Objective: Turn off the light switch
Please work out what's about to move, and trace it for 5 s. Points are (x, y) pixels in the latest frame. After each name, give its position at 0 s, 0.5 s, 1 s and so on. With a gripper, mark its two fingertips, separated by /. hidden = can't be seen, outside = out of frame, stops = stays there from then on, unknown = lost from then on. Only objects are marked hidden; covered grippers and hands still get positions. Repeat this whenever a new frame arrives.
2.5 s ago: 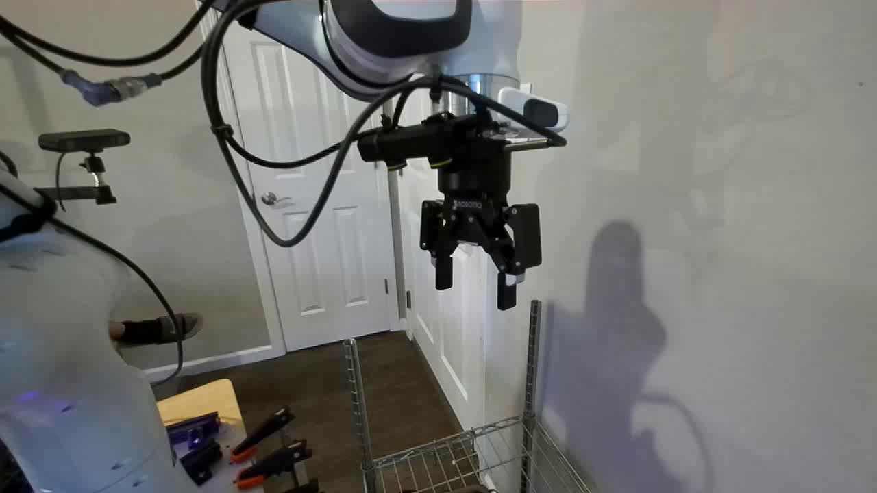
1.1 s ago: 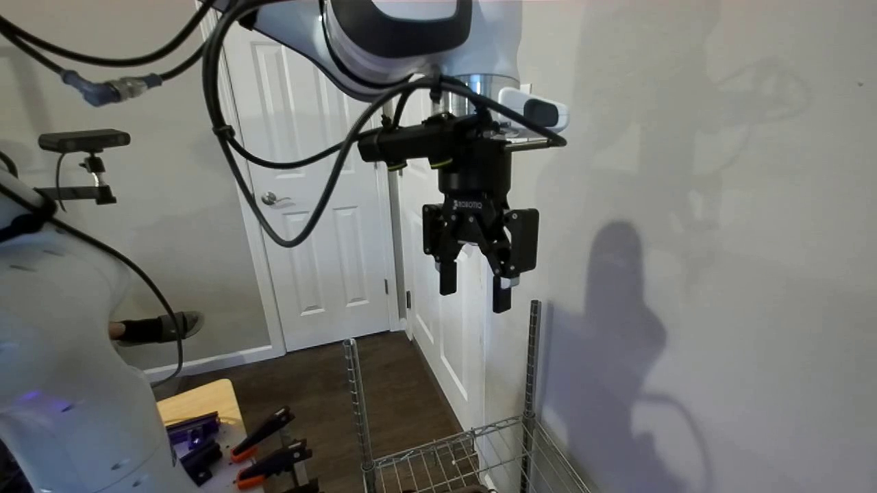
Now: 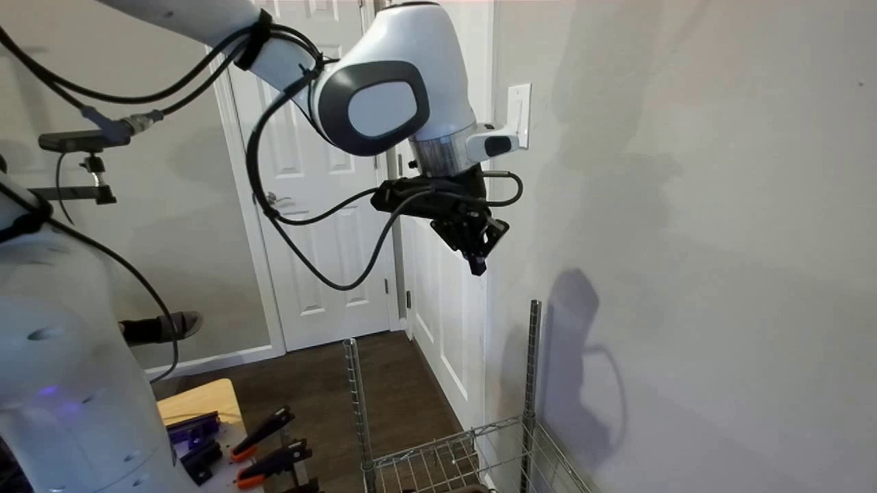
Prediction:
gripper: (481, 275)/(479, 274) (475, 239)/(472, 239) (453, 202)/(451, 202) (459, 167)/(456, 167) (463, 171)/(461, 171) (465, 175)/(460, 176) (470, 175)/(449, 180) (467, 243)/(466, 244) (436, 248)/(434, 248) (437, 210)/(436, 211) (437, 210)/(436, 211)

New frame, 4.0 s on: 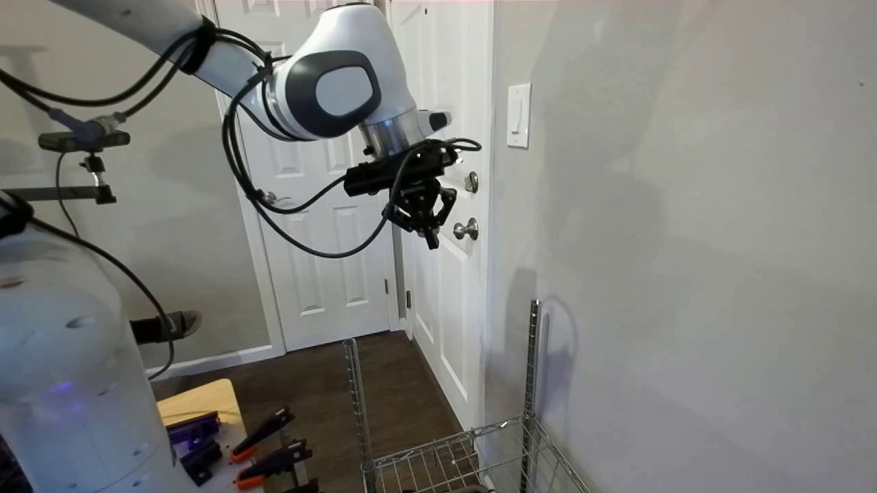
gripper: (436, 248)/(434, 248) (437, 210)/(436, 211) (437, 210)/(436, 211) (437, 187)/(436, 188) (434, 145)/(433, 146) (466, 100)/(465, 101) (484, 115)/(483, 116) (493, 118)/(492, 119) (498, 130)/(497, 130) (504, 136)/(503, 136) (511, 130)/(510, 131)

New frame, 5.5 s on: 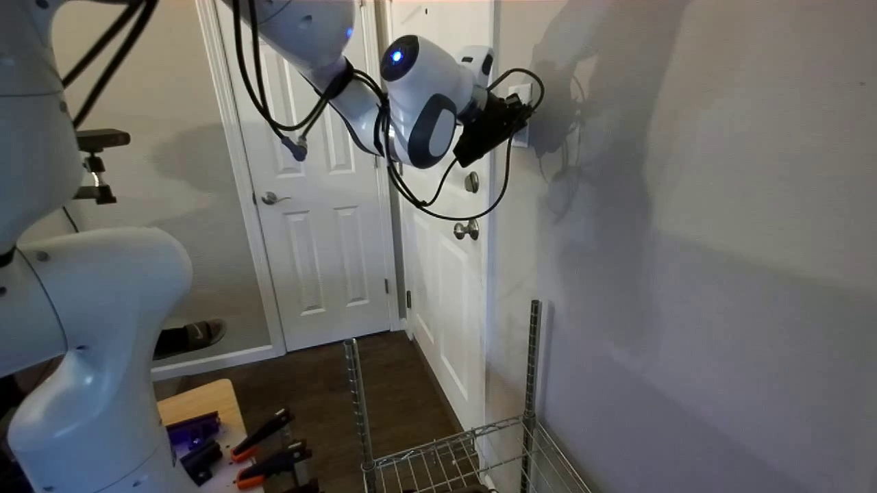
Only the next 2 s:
gripper: (512, 132)/(511, 132) (501, 118)/(500, 118) (504, 125)/(504, 125) (514, 139)/(508, 142) (517, 137)/(504, 144)

